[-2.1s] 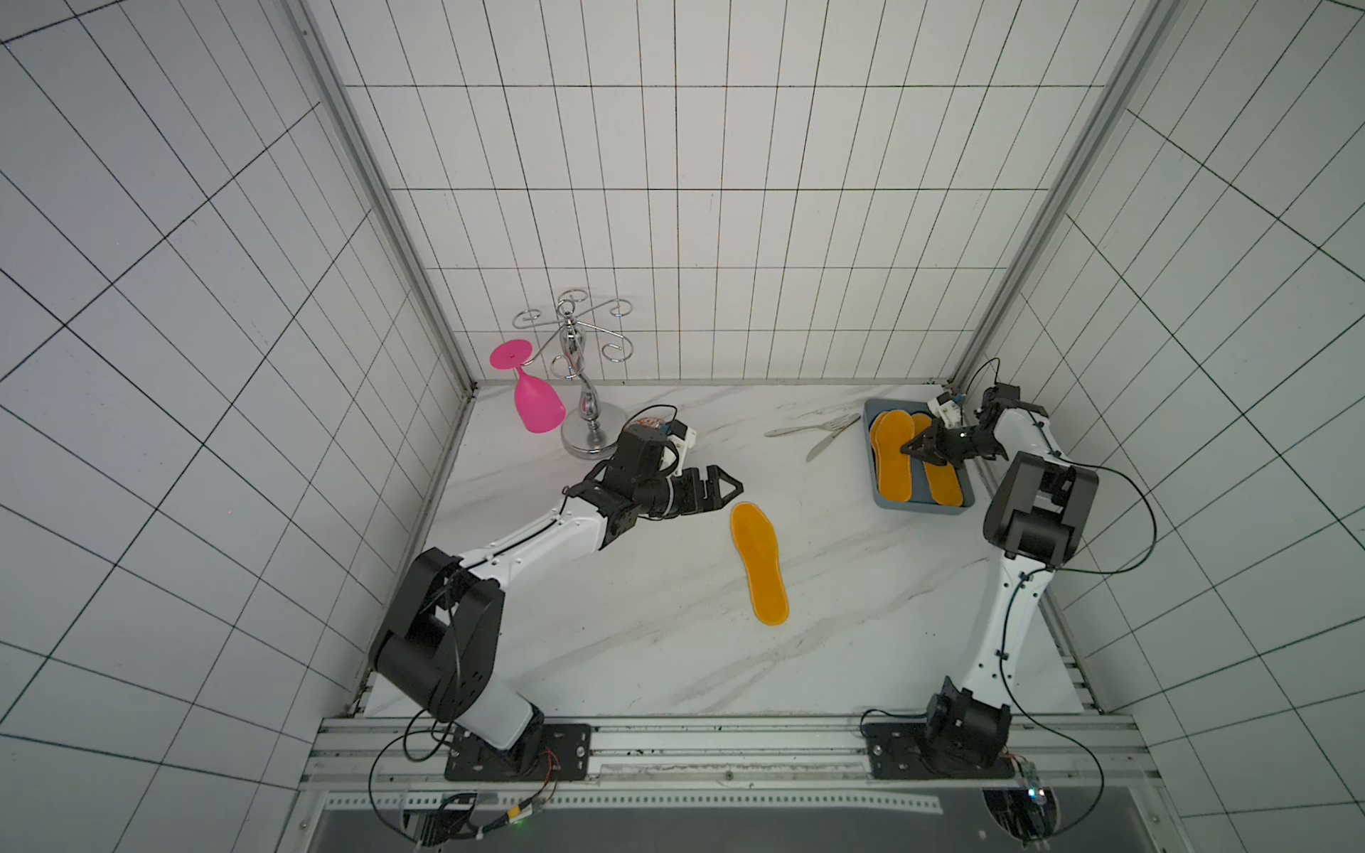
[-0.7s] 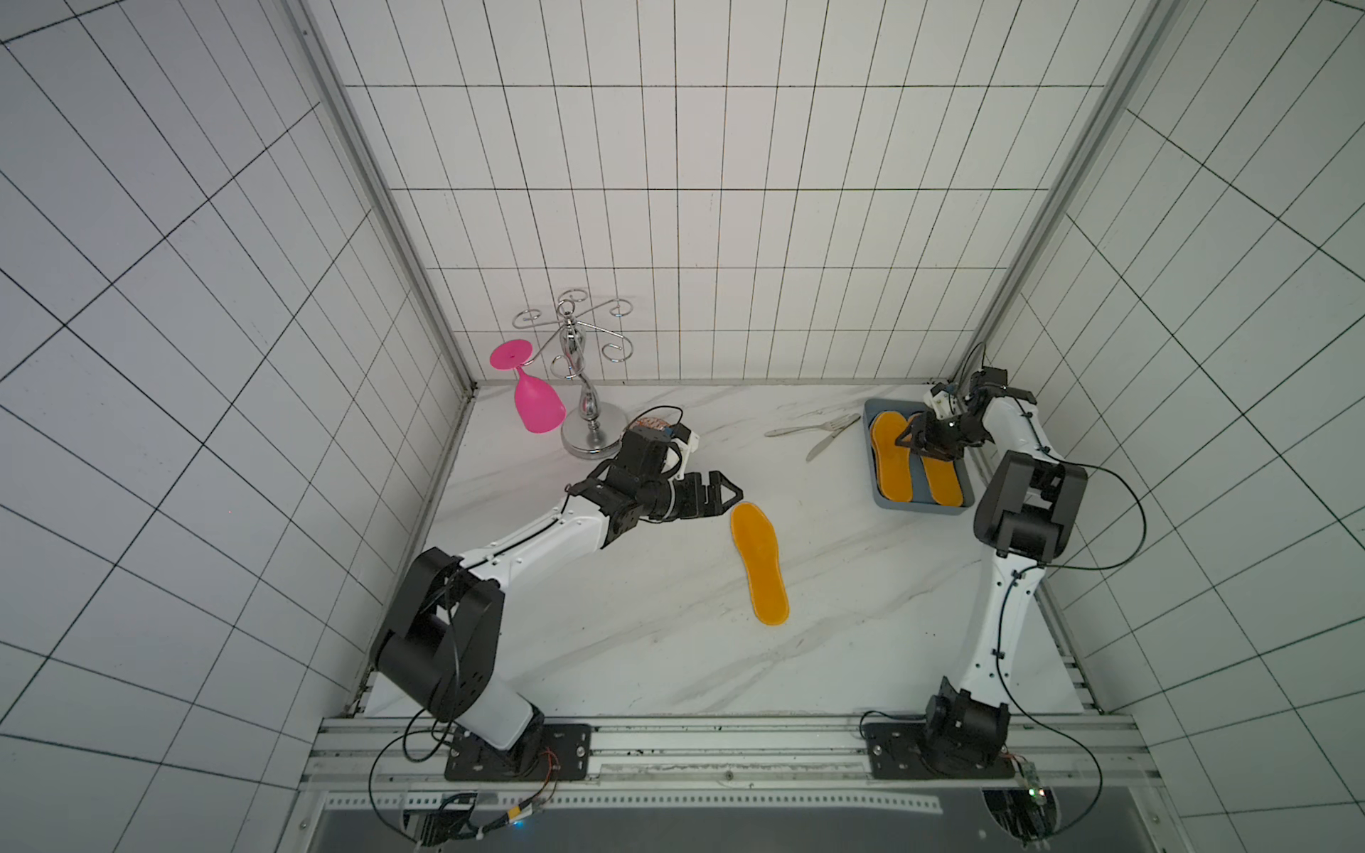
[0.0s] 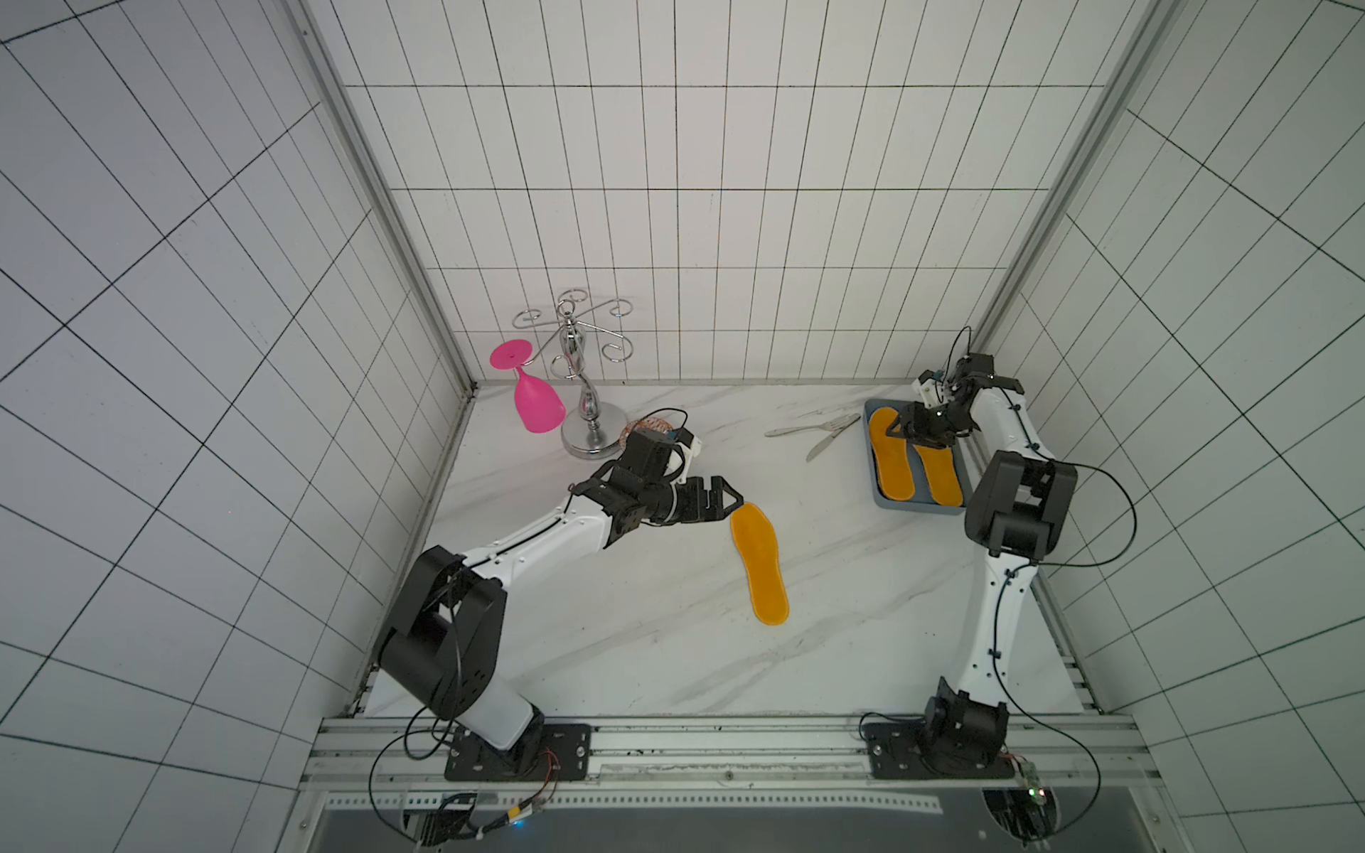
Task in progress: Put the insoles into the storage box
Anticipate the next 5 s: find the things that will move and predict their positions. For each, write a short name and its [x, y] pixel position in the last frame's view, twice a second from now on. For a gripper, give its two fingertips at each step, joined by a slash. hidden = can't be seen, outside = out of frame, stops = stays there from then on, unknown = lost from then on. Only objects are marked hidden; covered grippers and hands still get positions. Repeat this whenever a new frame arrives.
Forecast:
orange insole: [759, 563] [759, 563] [759, 563] [759, 563] [759, 563] [759, 563] [759, 557] [761, 550] [760, 521] [755, 510] [751, 498]
robot's left gripper: [702, 506]/[742, 501] [703, 506]/[743, 502] [702, 507]/[743, 503] [691, 504]/[732, 500] [672, 508]/[713, 502] [671, 519]/[711, 512] [671, 522]/[711, 514] [676, 522]/[715, 513] [713, 508]/[741, 495] [745, 503]/[749, 501] [744, 489]/[745, 489]
robot's right gripper: [887, 432]/[907, 439] [888, 441]/[908, 448] [897, 435]/[920, 441] [842, 467]/[870, 473] [759, 538]/[780, 535] [760, 549]/[777, 546] [761, 545]/[773, 543] [765, 538]/[768, 538] [764, 505]/[767, 505] [761, 500]/[763, 501] [761, 475]/[771, 480]

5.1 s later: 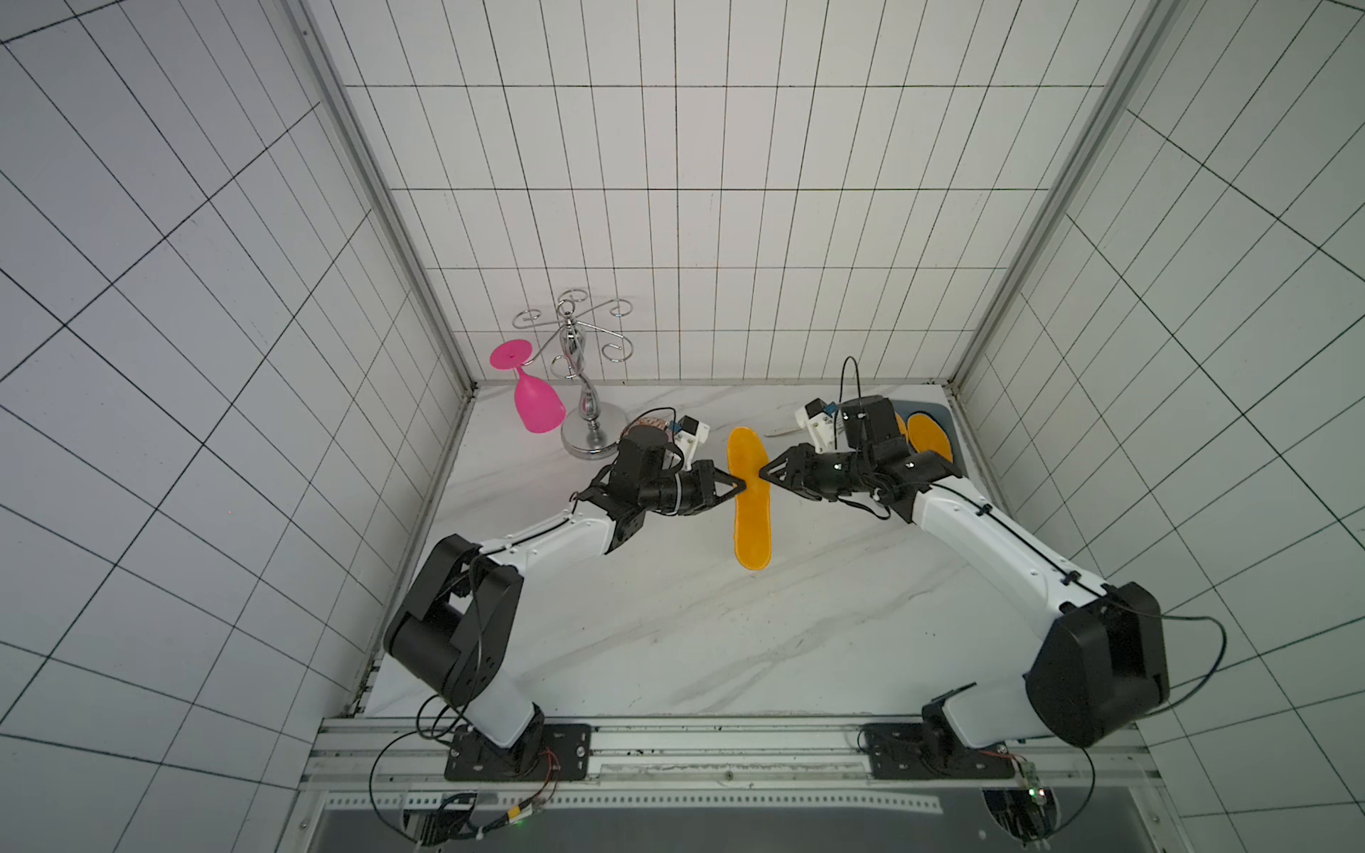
orange insole: [751, 497] [755, 494] [759, 487] [812, 481] [878, 473] [926, 461] [938, 452] stops
robot's left gripper: [744, 486]/[745, 486] [748, 482]/[749, 482] [748, 480]/[749, 479] [737, 486]/[754, 477] [766, 470]/[793, 465] [761, 476]/[791, 475] [750, 474]/[781, 472] [745, 482]/[775, 478] stops
robot's right gripper: [760, 473]/[771, 478] [762, 472]/[776, 481] [763, 470]/[765, 472] [783, 472]/[785, 473] [860, 455]/[863, 456] [938, 446]/[941, 447] [949, 443]/[951, 443] [947, 452]/[950, 453] [945, 448]/[948, 448] [942, 452]/[949, 453] [942, 442]/[959, 446]

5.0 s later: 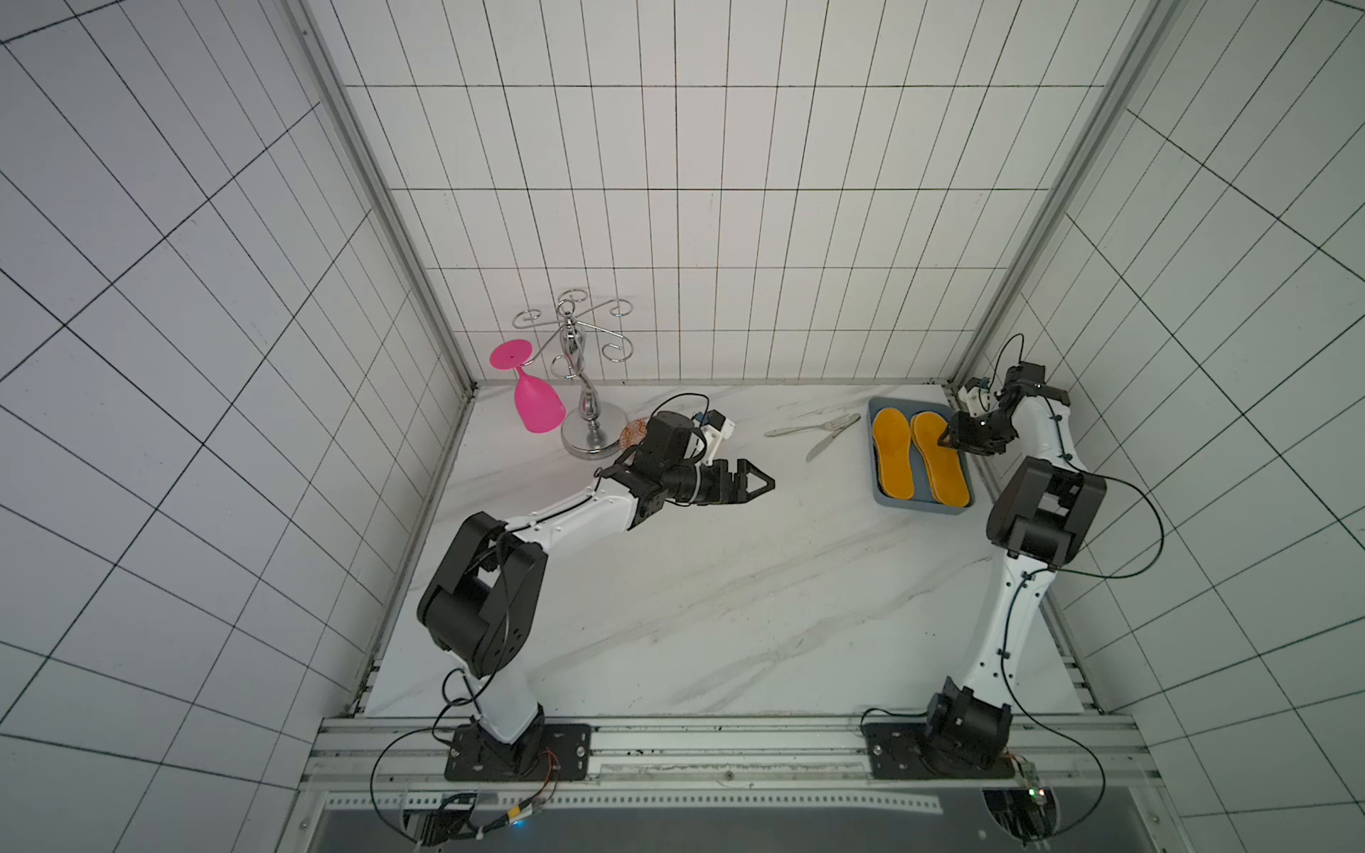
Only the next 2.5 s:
robot's left gripper: [740, 488]/[773, 485] [676, 459]/[710, 454] [576, 491]/[619, 481] [522, 490]/[570, 479] [514, 488]/[561, 477] [525, 481]/[572, 476]
robot's right gripper: [942, 442]/[959, 446] [953, 407]/[979, 415] [864, 468]/[901, 471] [897, 491]/[950, 503] [910, 479]/[961, 492] [902, 488]/[953, 501]

